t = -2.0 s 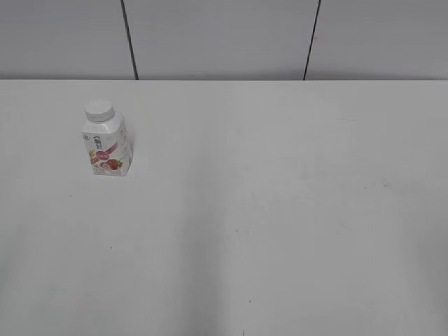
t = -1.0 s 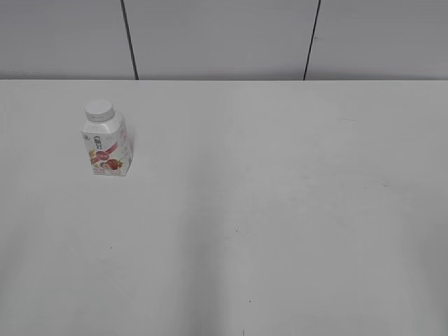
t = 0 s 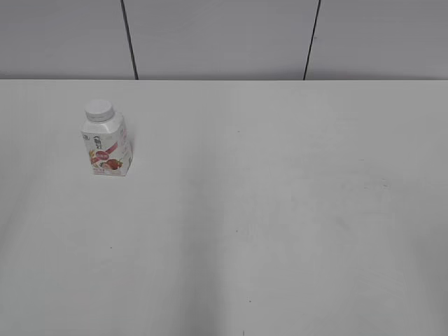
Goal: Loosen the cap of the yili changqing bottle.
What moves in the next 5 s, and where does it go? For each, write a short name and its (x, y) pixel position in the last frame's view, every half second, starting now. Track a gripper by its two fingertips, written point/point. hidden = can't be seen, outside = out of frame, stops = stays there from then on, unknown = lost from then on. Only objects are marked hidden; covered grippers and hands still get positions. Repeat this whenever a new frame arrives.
robot's left gripper: outside outside outside (25, 76)/(60, 90) (48, 106)/(64, 128) (67, 128)/(76, 149) (79, 135)/(81, 156) (103, 148)/(104, 168) (127, 147)/(127, 168) (130, 146)/(130, 165) (130, 146)/(130, 163)

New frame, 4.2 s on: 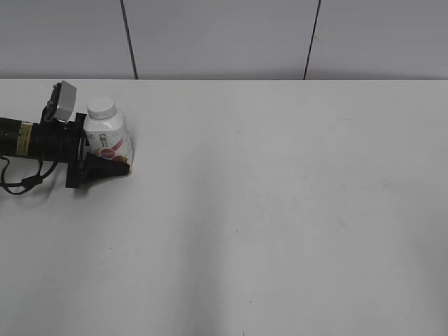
white yogurt bottle with cap: (109, 138) (109, 137) (109, 137) (110, 136) (151, 127) (209, 138) (213, 149) (215, 160) (216, 170) stops
robot's left gripper: (130, 148)/(129, 168) (130, 145)/(130, 163) (129, 145)/(130, 162) (130, 147)/(130, 162) (170, 139)/(170, 155) (231, 151)/(232, 169) (235, 172)/(236, 191) (235, 179)/(236, 198) stops

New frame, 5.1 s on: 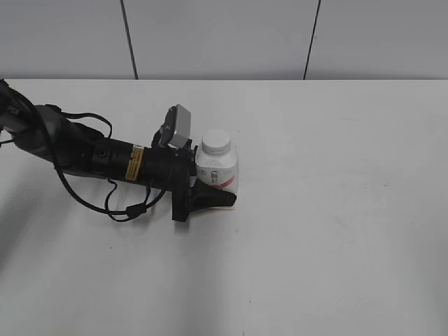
robot's right gripper: outside outside outside (400, 139)/(437, 147) (294, 116)/(328, 126) (233, 105)/(265, 114) (215, 128)/(246, 135) (202, 135)/(232, 142) (200, 132)/(230, 139) (201, 134)/(231, 140) (204, 138)/(233, 144)

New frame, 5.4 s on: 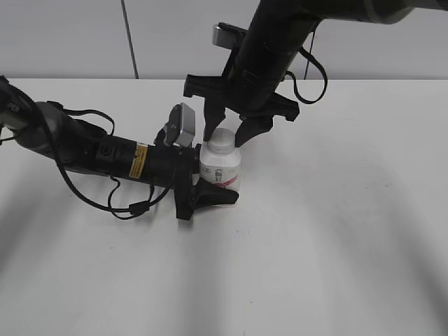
robot's right gripper: (206, 139)/(233, 144) (207, 141)/(233, 145) (210, 144)/(235, 145) (212, 148)/(234, 143) (215, 152)/(232, 141) (218, 154)/(230, 140) (221, 156)/(227, 139) (224, 158)/(225, 138) (225, 159)/(219, 139) (225, 159)/(219, 139) (223, 164)/(215, 138)

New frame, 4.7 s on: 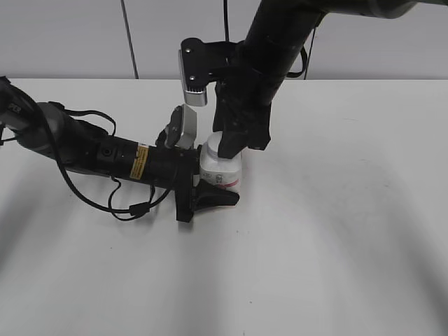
robot's left gripper: (236, 182)/(238, 200) (237, 182)/(238, 201) (237, 182)/(239, 201) (237, 182)/(239, 200) (237, 182)/(239, 200) (237, 181)/(239, 200) (237, 182)/(239, 202) (230, 174)/(231, 194) stops
robot's right gripper: (225, 159)/(219, 139) (223, 166)/(214, 138) (219, 165)/(213, 137) (223, 165)/(220, 134) (225, 155)/(222, 124) (228, 149)/(227, 118) (227, 149)/(228, 118) (227, 149)/(228, 118) (226, 149)/(229, 119) (217, 146)/(235, 123) (202, 128)/(241, 127)

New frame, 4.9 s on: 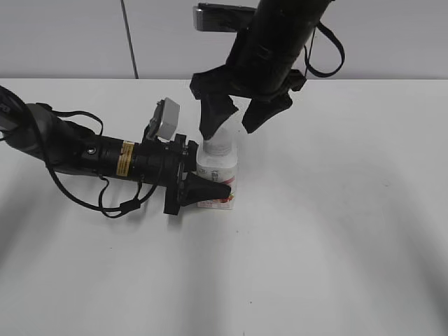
robot's right gripper: (206, 135)/(243, 130) (200, 125)/(241, 132) (197, 132)/(236, 140) (196, 130)/(235, 138) (196, 134)/(236, 143) (204, 126)/(246, 136) (207, 126)/(250, 137) (199, 118)/(240, 128) (193, 134)/(233, 142) (195, 135)/(231, 142) (201, 137)/(229, 142)

